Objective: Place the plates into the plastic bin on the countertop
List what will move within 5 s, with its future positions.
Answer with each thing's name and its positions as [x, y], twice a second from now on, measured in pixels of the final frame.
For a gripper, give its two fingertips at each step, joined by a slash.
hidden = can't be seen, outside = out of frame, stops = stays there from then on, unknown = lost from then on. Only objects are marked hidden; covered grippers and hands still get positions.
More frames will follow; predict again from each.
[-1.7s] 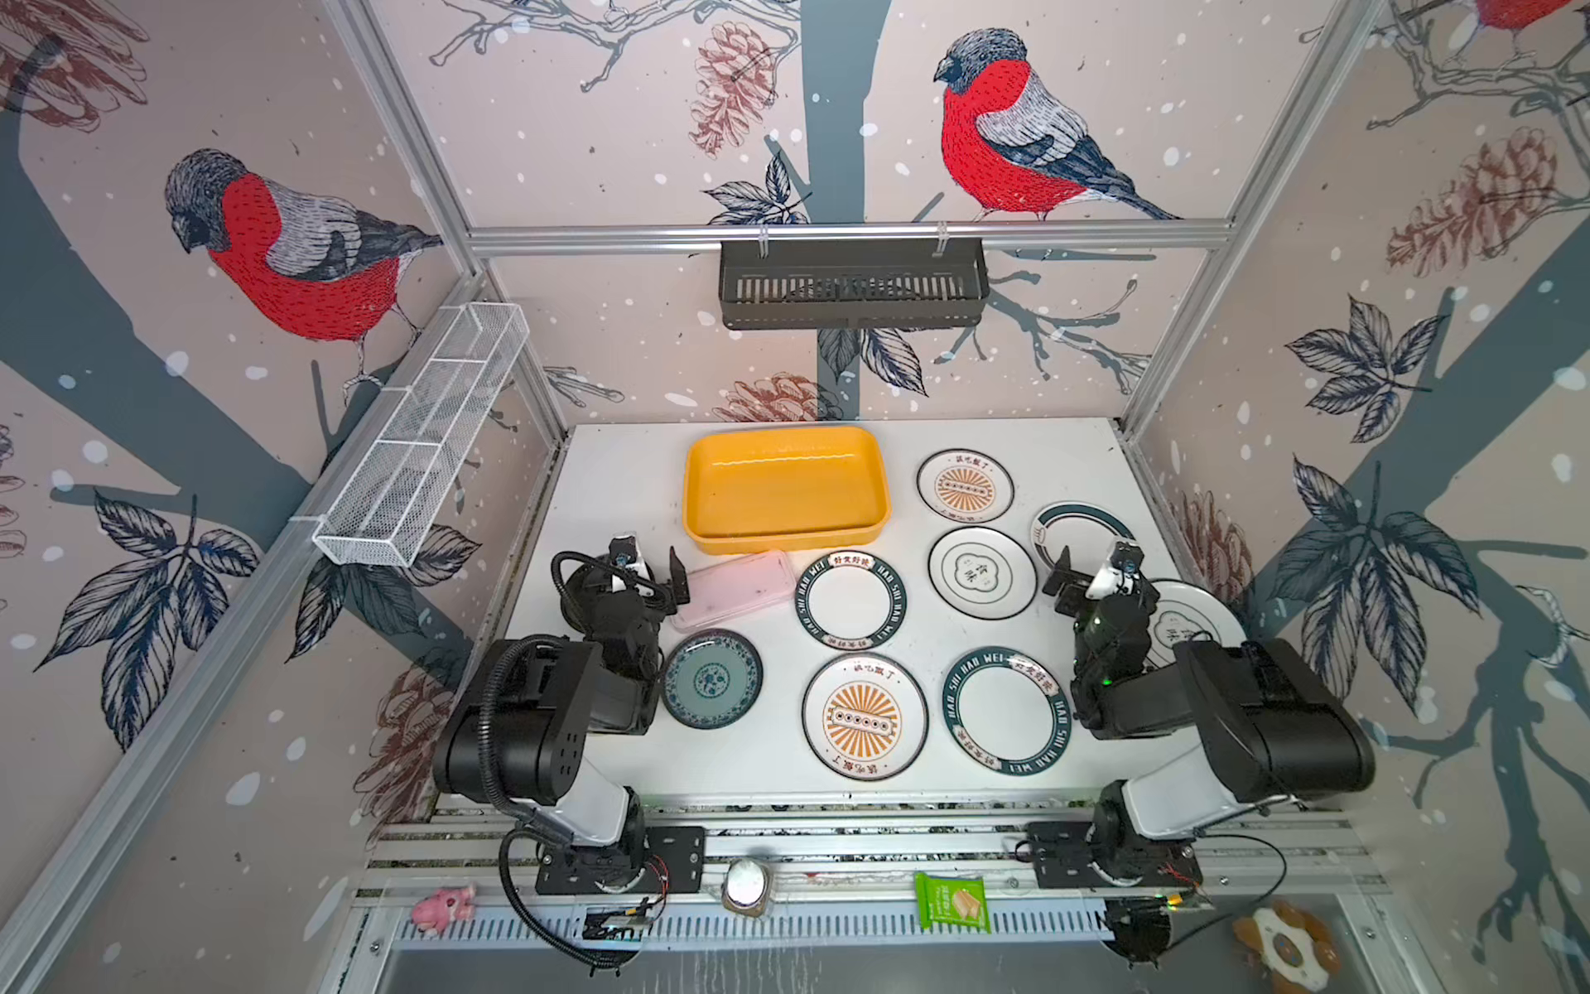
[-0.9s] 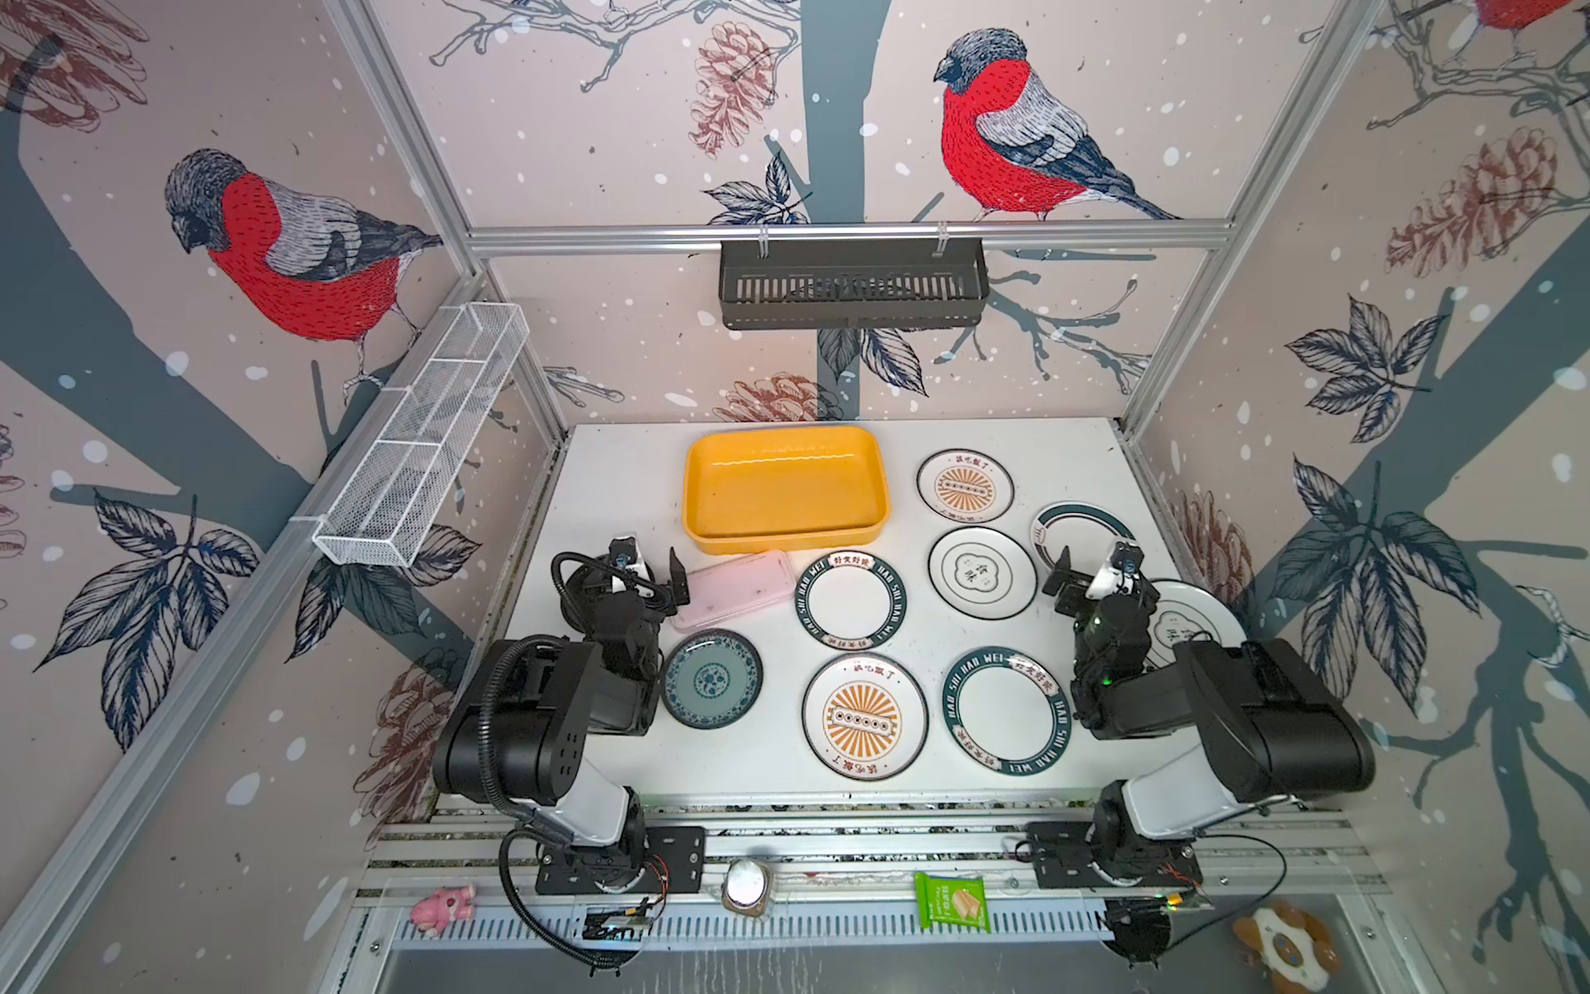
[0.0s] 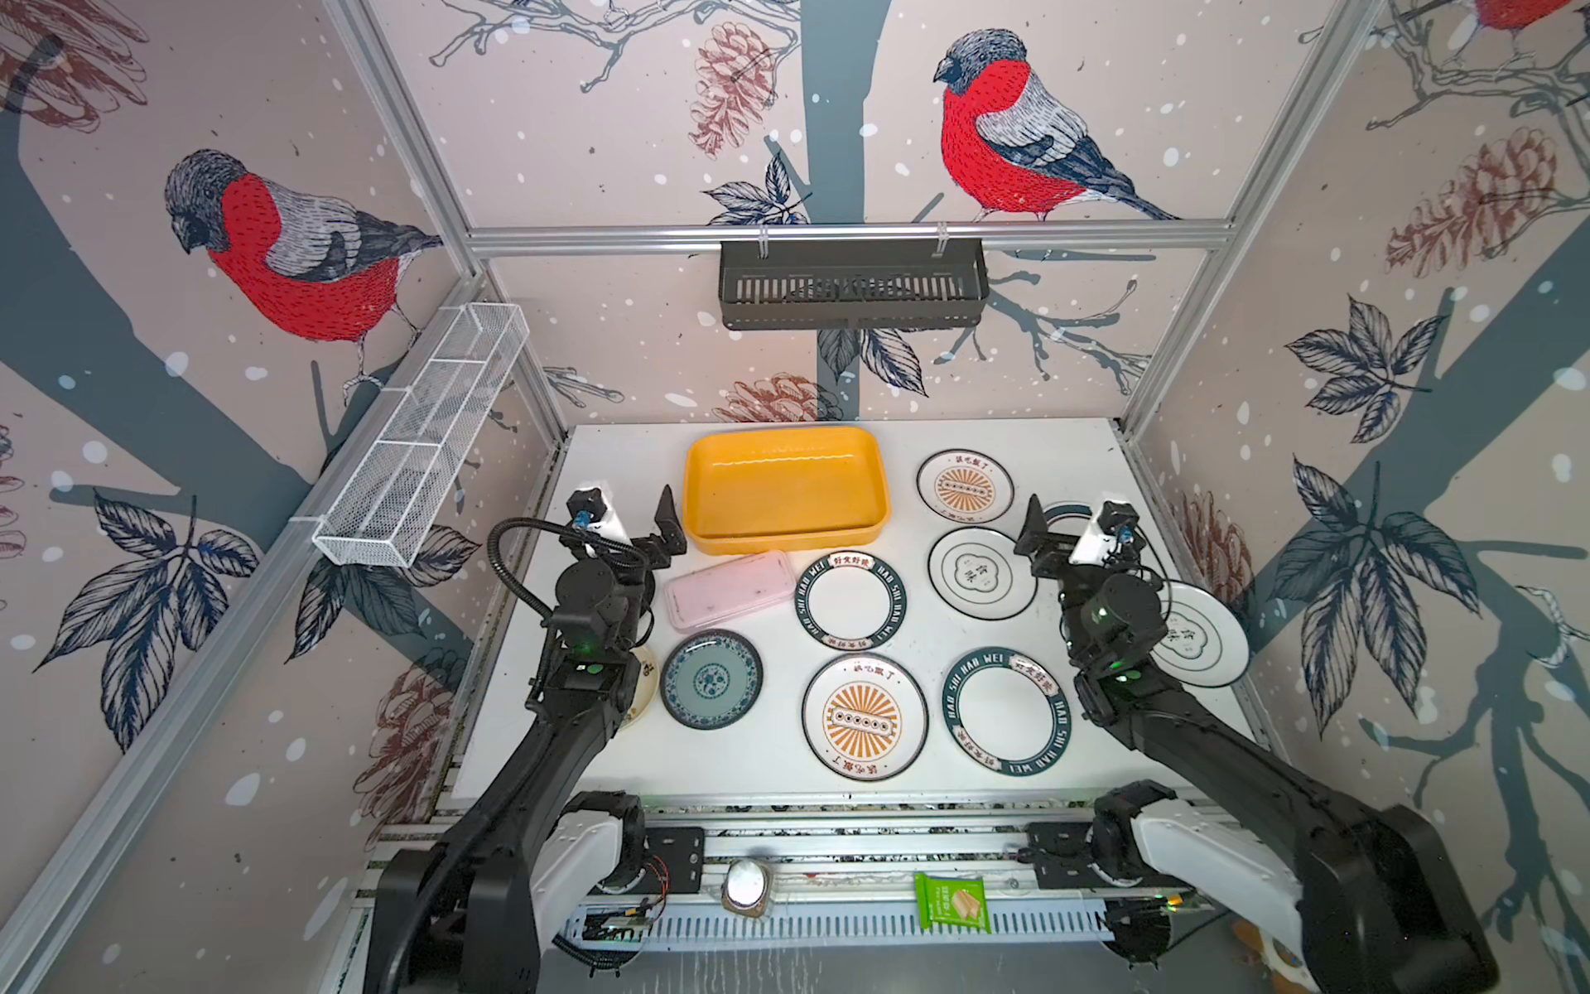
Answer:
white plate with thin dark rim: [981, 572] [981, 572] [981, 572] [981, 572] [981, 572] [981, 572] [975, 571] [970, 558] [959, 537] [916, 524] [881, 514]
robot's left gripper: [603, 496]/[668, 488] [756, 552]/[796, 552] [797, 546]/[835, 557] [869, 563]/[909, 581] [892, 577]/[931, 598] [878, 574]/[919, 597] [870, 569]/[913, 590] [865, 575]/[908, 597] [820, 549]/[864, 557] [794, 533]/[836, 533] [802, 500]/[837, 499]
robot's right gripper: [1031, 498]/[1102, 506] [883, 585]/[933, 586] [913, 537]/[963, 557] [1028, 584]/[1067, 625] [1019, 591]/[1041, 620] [1011, 597]/[1025, 616] [1012, 602]/[1017, 608] [1011, 588]/[1013, 591] [1002, 560]/[1004, 562] [936, 543]/[939, 545] [935, 529]/[937, 531]

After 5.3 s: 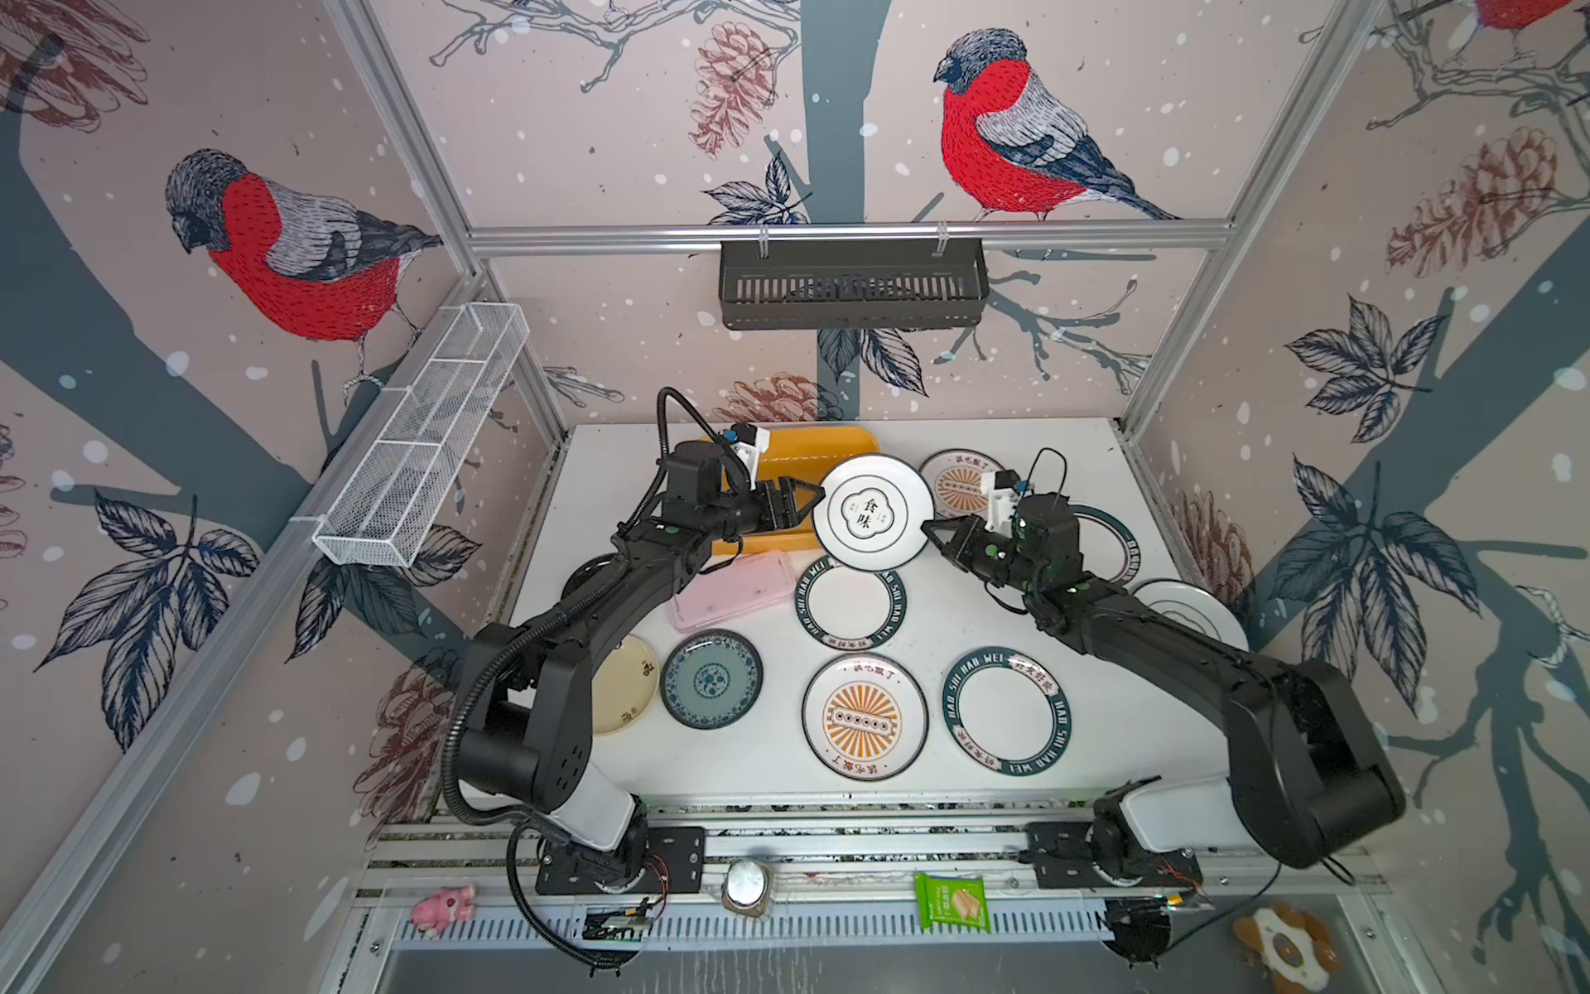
white plate with thin dark rim: [874, 514] [860, 514] [862, 514] [837, 465] [796, 465] [785, 481] [781, 487] stops
robot's left gripper: [796, 497]/[824, 492] [809, 505]/[817, 504] [813, 505]/[815, 504] [788, 464]/[790, 463] [751, 470]/[752, 468] [744, 483]/[746, 481] [740, 487]/[745, 483] [729, 495]/[750, 479] [717, 492]/[749, 469] [718, 463]/[765, 446] [736, 515]/[783, 504]
robot's right gripper: [923, 525]/[924, 527] [910, 529]/[911, 531] [910, 529]/[911, 531] [914, 501]/[926, 513] [950, 507]/[968, 519] [993, 437]/[1029, 454] [1013, 466]/[1050, 486] [1003, 466]/[1040, 488] [992, 467]/[1031, 489] [971, 465]/[1010, 488] [938, 469]/[978, 491]

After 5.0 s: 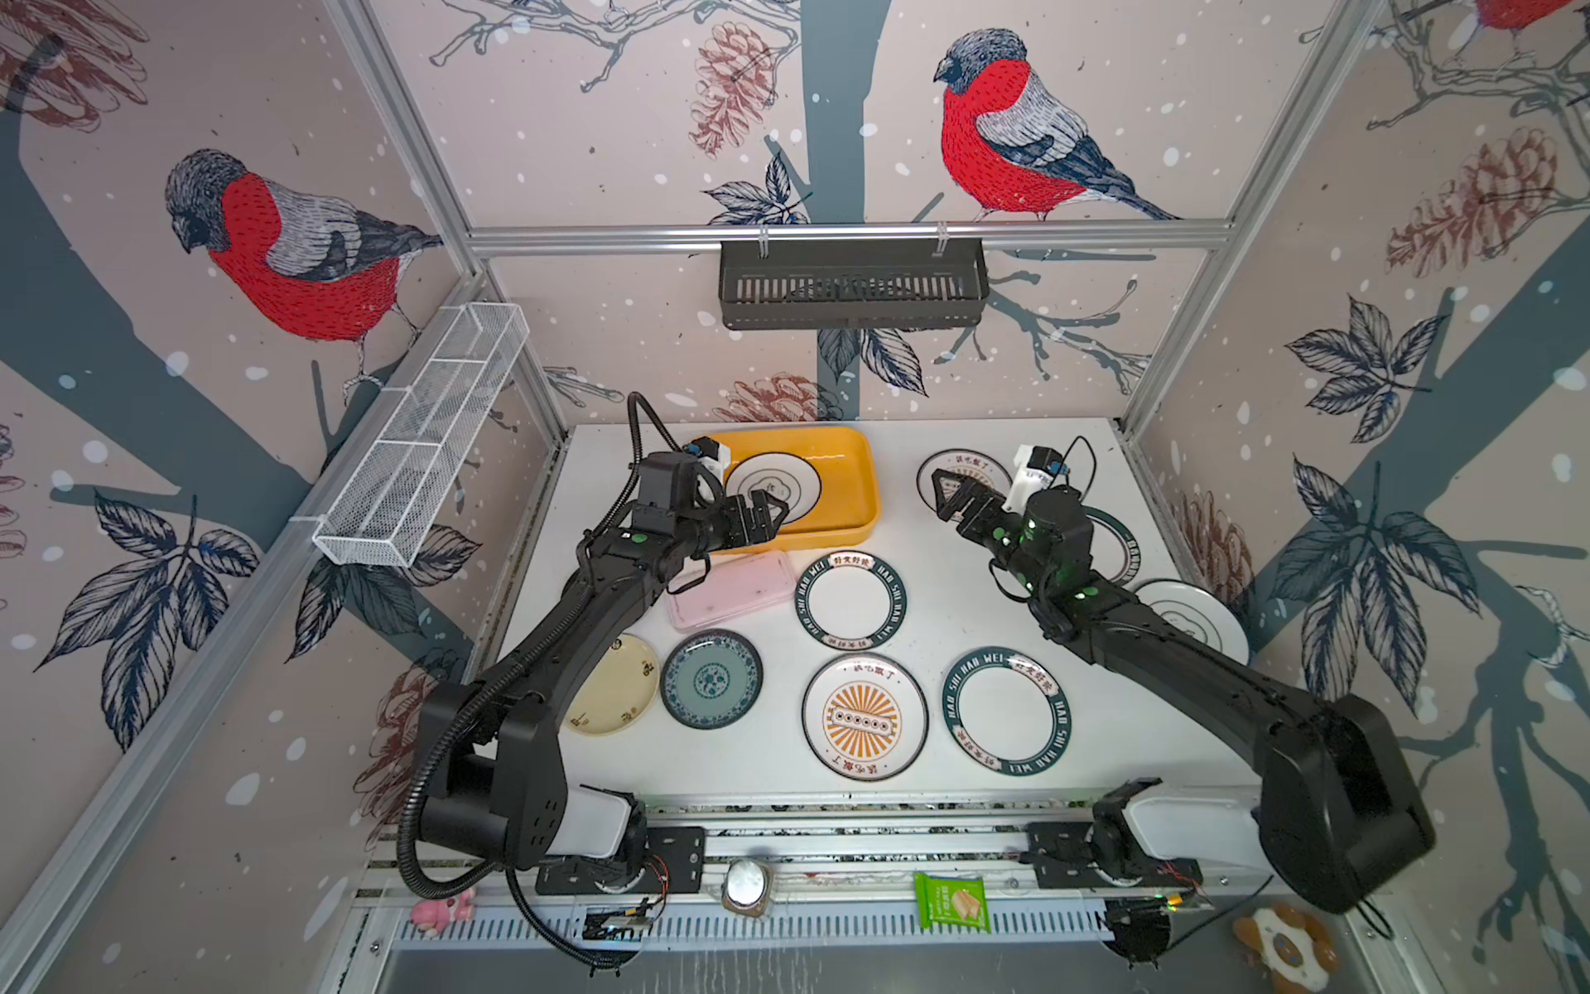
plate with lettered green rim: [1006, 711] [1006, 711] [1006, 711] [1006, 711] [1004, 710] [996, 704] [978, 687] [975, 674] [984, 656] [999, 599] [917, 532]
robot's left gripper: [740, 517]/[786, 508] [839, 564]/[880, 576] [871, 608]/[909, 627] [882, 625]/[919, 641] [874, 603]/[910, 616] [865, 595]/[900, 603] [862, 590]/[897, 598] [860, 588]/[894, 596] [855, 588]/[891, 594] [833, 575]/[868, 577] [794, 545]/[825, 539]
robot's right gripper: [935, 473]/[975, 495] [971, 528]/[1010, 558] [1026, 619]/[1071, 664] [1041, 662]/[1090, 710] [1027, 683]/[1079, 728] [1010, 693]/[1057, 734] [995, 687]/[1027, 719] [1012, 700]/[1017, 707] [1030, 683]/[1032, 686] [1043, 627]/[1045, 630] [966, 555]/[968, 557]

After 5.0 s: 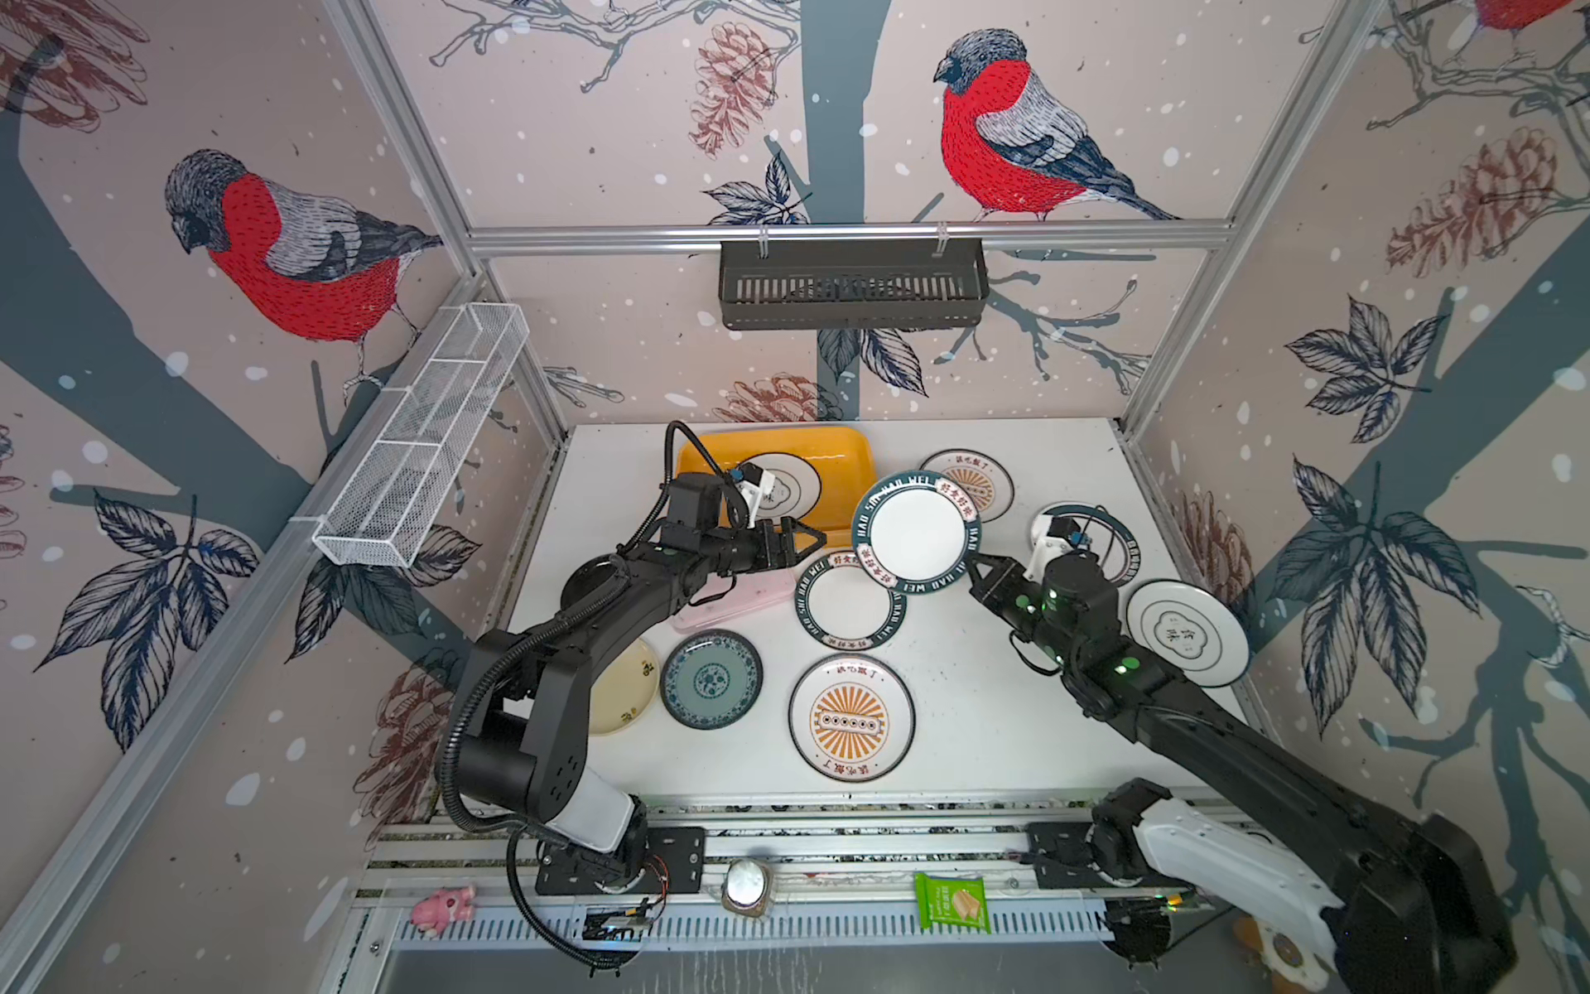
plate with lettered green rim: [917, 532] [871, 524] [850, 516] [835, 508] [817, 499] [791, 486] [773, 480] stops
robot's left gripper: [794, 545]/[825, 539] [801, 541]/[825, 537] [805, 535]/[813, 533] [791, 523]/[793, 522] [764, 510]/[766, 509] [753, 479]/[754, 478] [733, 484]/[734, 482] [730, 492]/[732, 490] [720, 502]/[736, 490] [710, 479]/[742, 460] [733, 470]/[780, 471]
robot's right gripper: [966, 555]/[968, 557] [920, 541]/[922, 542] [912, 540]/[914, 541] [896, 537]/[902, 542] [908, 523]/[936, 546] [956, 531]/[984, 555] [1003, 541]/[1030, 569] [1002, 543]/[1032, 573] [998, 544]/[1028, 574] [995, 541]/[1026, 571] [993, 522]/[1028, 555]

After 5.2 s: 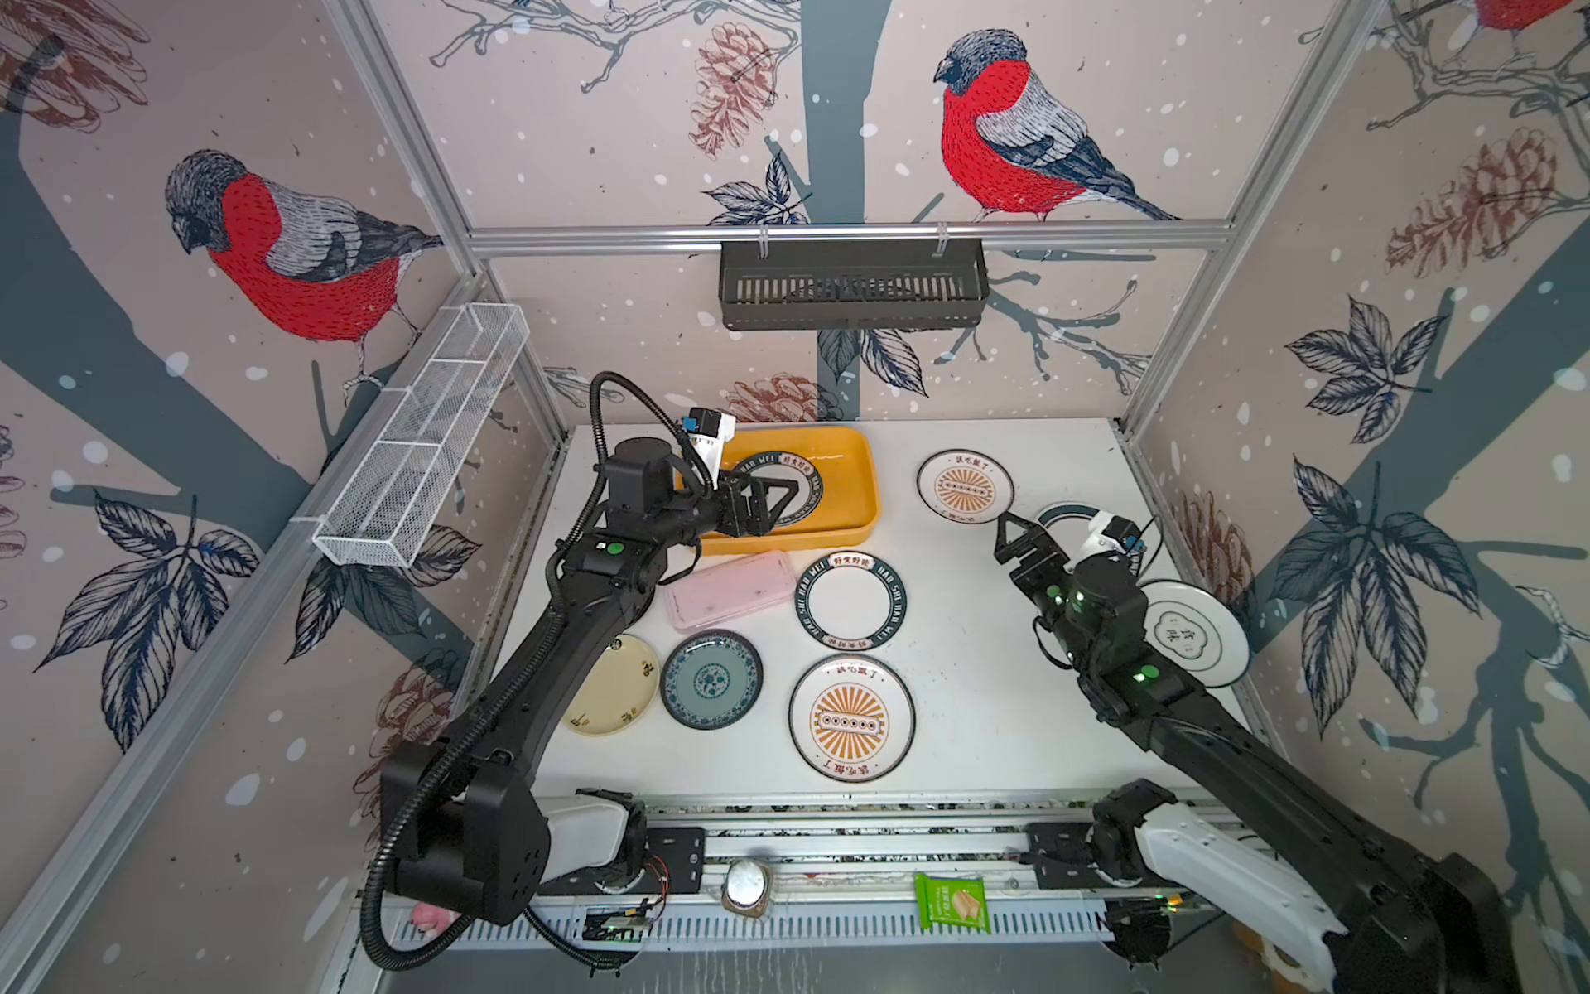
plate with green and red rim: [1086, 544] [1086, 544] [1086, 544] [1086, 544] [1082, 540] [1061, 526] [1019, 498] [963, 495] [905, 518] [883, 525] [873, 525]
robot's left gripper: [752, 477]/[795, 486] [842, 527]/[878, 550] [882, 567]/[922, 605] [878, 565]/[919, 604] [877, 564]/[918, 602] [874, 564]/[916, 602] [870, 557]/[914, 594] [827, 525]/[870, 538] [812, 516]/[846, 519] [820, 521]/[837, 521] [830, 518]/[831, 518]
robot's right gripper: [1004, 515]/[1037, 552] [1067, 539]/[1087, 591] [1079, 544]/[1093, 598] [1074, 558]/[1084, 604] [1079, 566]/[1081, 595] [1074, 575]/[1074, 579] [1058, 561]/[1058, 564] [986, 536]/[987, 539] [936, 561]/[937, 563] [921, 564]/[923, 565] [919, 565]/[921, 566]

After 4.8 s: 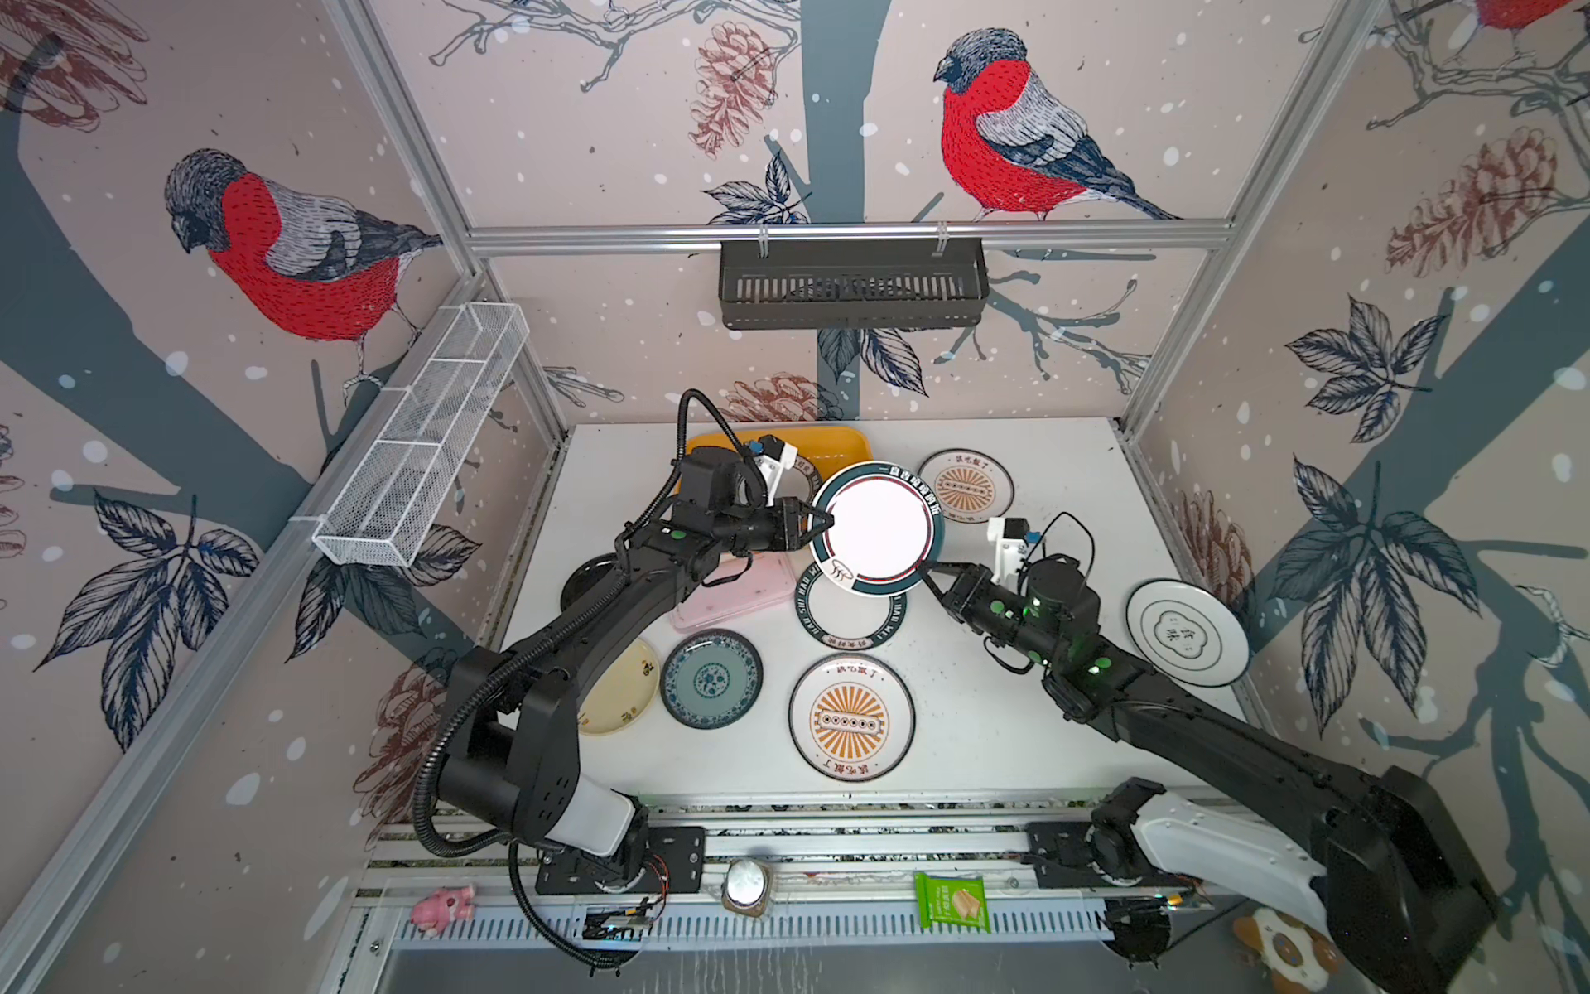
plate with green and red rim: [877, 527] [867, 522] [847, 511] [810, 491] [777, 480] stops
robot's left gripper: [826, 520]/[832, 519] [820, 515]/[822, 515] [805, 509]/[807, 509] [765, 495]/[766, 494] [738, 479]/[740, 478] [736, 484]/[738, 483] [737, 484]/[739, 482] [727, 495]/[747, 477] [731, 497]/[756, 477] [723, 486]/[755, 468] [748, 468]/[793, 467]
robot's right gripper: [918, 565]/[919, 567] [915, 549]/[927, 564] [922, 539]/[943, 562] [945, 531]/[966, 554] [970, 532]/[991, 553] [974, 532]/[995, 554] [984, 530]/[1006, 555] [981, 530]/[1004, 556] [977, 538]/[1001, 566] [977, 539]/[1001, 568] [988, 527]/[1014, 559]

